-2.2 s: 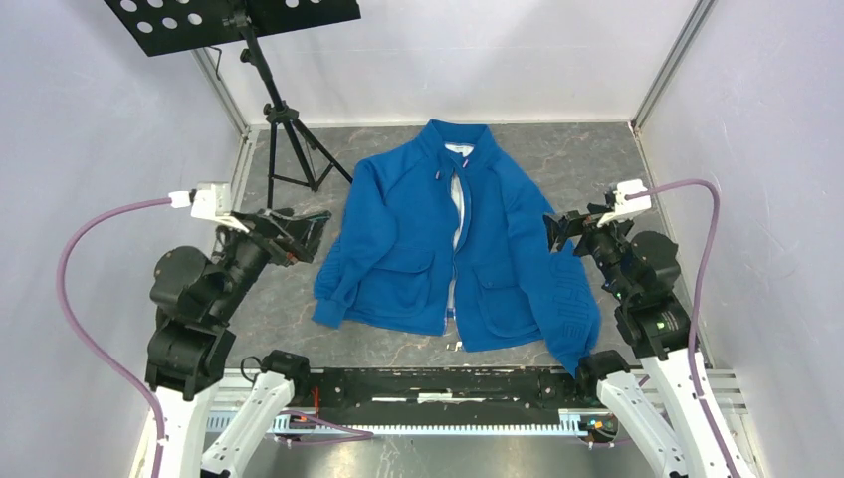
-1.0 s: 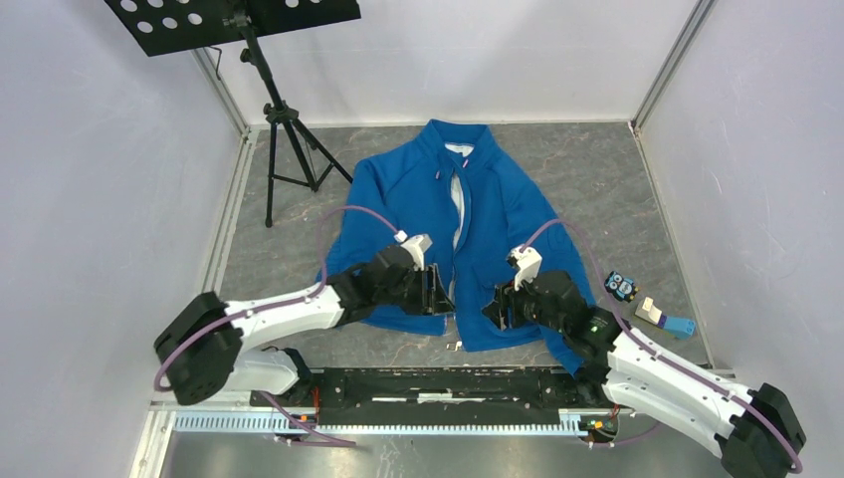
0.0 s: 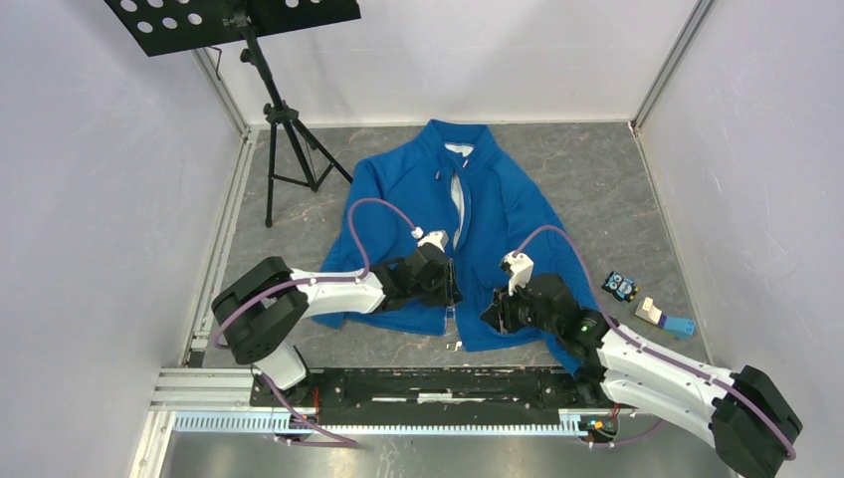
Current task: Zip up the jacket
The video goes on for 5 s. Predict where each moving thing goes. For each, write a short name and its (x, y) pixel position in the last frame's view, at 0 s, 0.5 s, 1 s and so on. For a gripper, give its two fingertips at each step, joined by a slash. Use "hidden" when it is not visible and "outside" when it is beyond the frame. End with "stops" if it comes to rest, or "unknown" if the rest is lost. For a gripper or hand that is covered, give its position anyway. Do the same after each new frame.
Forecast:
robot's left gripper: (452, 297)/(460, 297) (461, 297)/(461, 297) (478, 288)/(478, 288) (480, 287)/(480, 287) (483, 286)/(483, 286) (474, 289)/(485, 287) (459, 318)/(474, 319) (466, 328)/(470, 329) (456, 324)/(461, 324) (457, 320)/(469, 321) (460, 325)/(464, 326)
robot's right gripper: (481, 315)/(488, 311) (474, 327)/(483, 319) (466, 332)/(476, 320) (464, 325)/(474, 314) (465, 315)/(475, 308) (472, 305)/(472, 305) (469, 308)/(469, 308) stops

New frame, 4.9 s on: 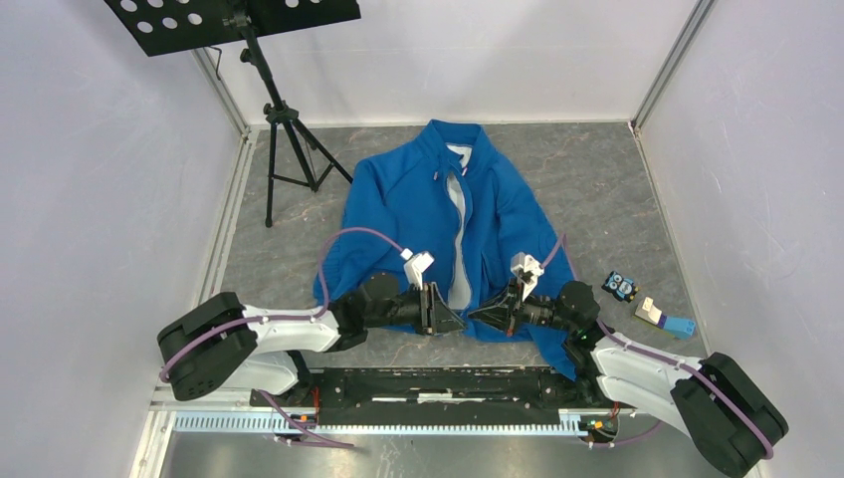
robot's left gripper: (462, 324)/(466, 325) (460, 326)/(463, 327) (460, 321)/(460, 321) (447, 319)/(447, 319) (448, 321)/(448, 321) (451, 327)/(451, 327) (455, 326)/(455, 326) (460, 328)/(466, 331) (420, 316)/(440, 323) (423, 315)/(439, 318) (434, 316)/(448, 320)
robot's right gripper: (467, 313)/(467, 313) (467, 313)/(467, 313) (468, 318)/(472, 309) (465, 320)/(478, 313) (460, 325)/(466, 327) (458, 317)/(462, 319) (457, 314)/(457, 314) (455, 295)/(455, 295) (461, 296)/(461, 296) (467, 293)/(467, 293) (475, 282)/(475, 282)

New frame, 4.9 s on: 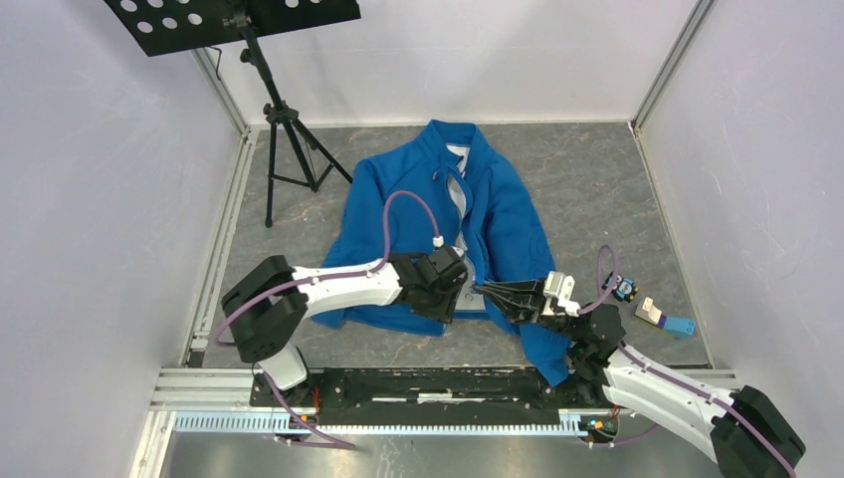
robot's left gripper: (433, 315)/(448, 320) (432, 315)/(442, 318) (433, 315)/(441, 318) (435, 314)/(439, 315) (432, 311)/(432, 311) (426, 298)/(426, 298) (425, 285)/(425, 285) (425, 285)/(425, 285) (427, 278)/(427, 278) stops
robot's right gripper: (475, 283)/(475, 283) (477, 280)/(477, 280) (483, 275)/(483, 275) (482, 275)/(482, 275) (479, 276)/(479, 276) (462, 298)/(462, 298) (451, 311)/(451, 311) (449, 315)/(449, 315) (447, 299)/(447, 299) (446, 287)/(446, 287) (445, 282)/(445, 282)

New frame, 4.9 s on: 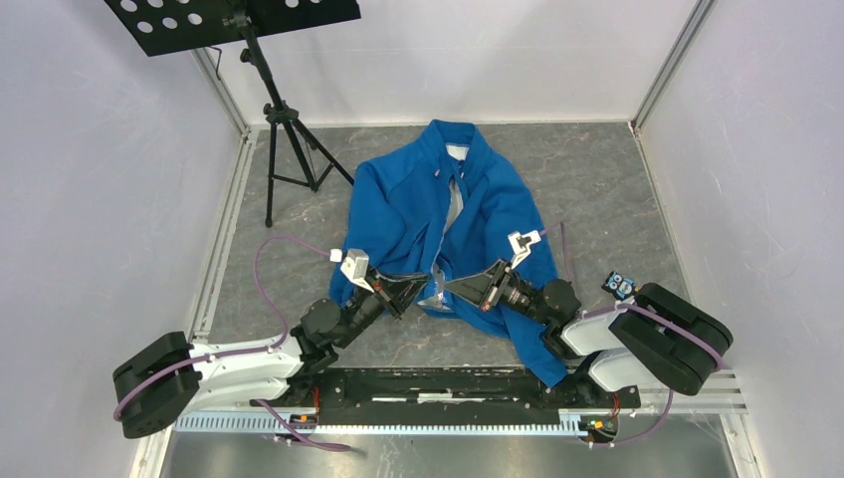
robot's right gripper: (445, 282)/(445, 282) (445, 281)/(445, 281) (444, 278)/(444, 278) (443, 276)/(443, 276) (441, 271)/(441, 271) (439, 266)/(439, 266) (438, 263)/(438, 263) (441, 255)/(441, 255) stops

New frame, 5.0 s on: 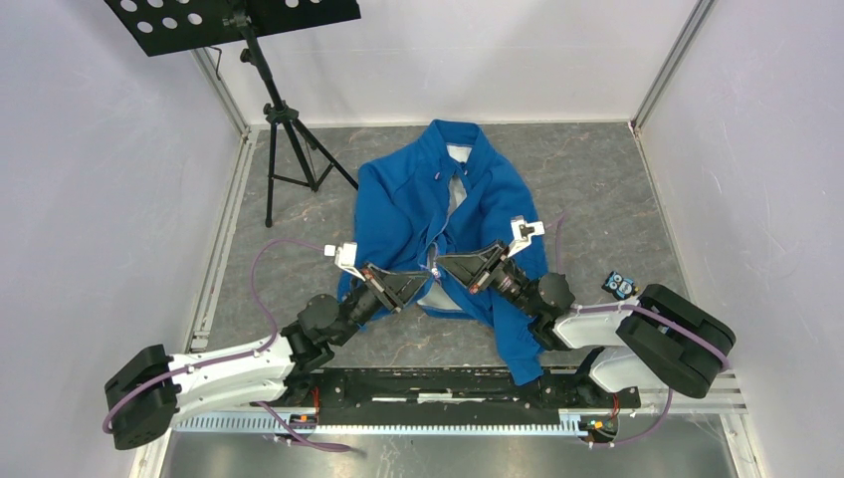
blue jacket: (451, 239) (451, 239) (452, 241) (452, 246) (451, 249) (450, 250) (450, 251) (451, 255) stops
robot's left gripper: (428, 271)/(428, 271) (437, 272)/(437, 272) (443, 272)/(443, 272) (448, 304)/(448, 304) (449, 323)/(449, 323) (442, 336)/(442, 336) (431, 336)/(431, 336) (427, 339)/(427, 339) stops
robot's right gripper: (437, 255)/(437, 255) (436, 254)/(436, 254) (436, 251)/(436, 251) (445, 285)/(445, 285) (448, 300)/(448, 300) (445, 304)/(456, 298) (456, 334)/(469, 307) (442, 356)/(444, 313) (434, 346)/(438, 304) (438, 359)/(436, 328) (433, 350)/(434, 321)

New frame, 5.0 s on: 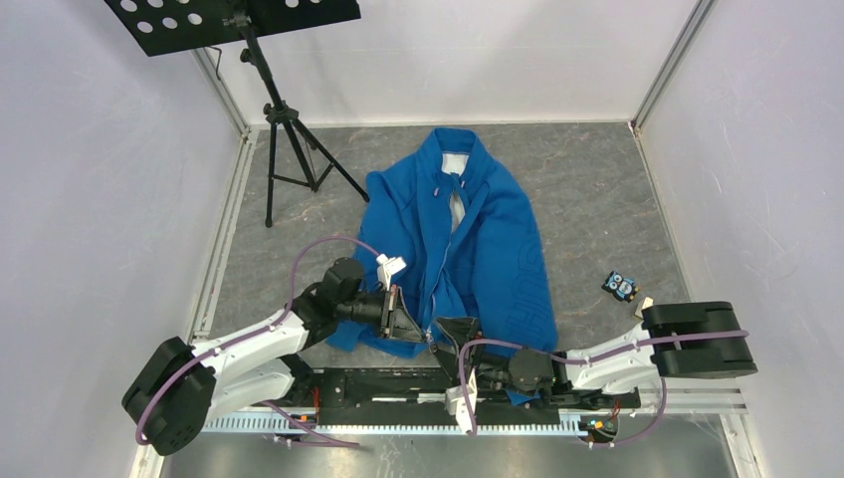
robot's left gripper: (425, 340)/(425, 340) (425, 340)/(425, 340) (425, 341)/(425, 341) (425, 341)/(425, 341) (425, 341)/(425, 341) (425, 341)/(425, 341) (431, 330)/(431, 330) (436, 338)/(436, 338) (408, 340)/(424, 339) (422, 288)/(445, 284) (469, 237)/(479, 238)
robot's right gripper: (432, 350)/(433, 321) (431, 347)/(433, 321) (432, 344)/(433, 329) (432, 340)/(432, 335) (430, 334)/(430, 331) (429, 328)/(429, 328) (441, 309)/(441, 309) (447, 323)/(447, 323) (447, 336)/(447, 336) (453, 331)/(453, 331) (459, 329)/(459, 329)

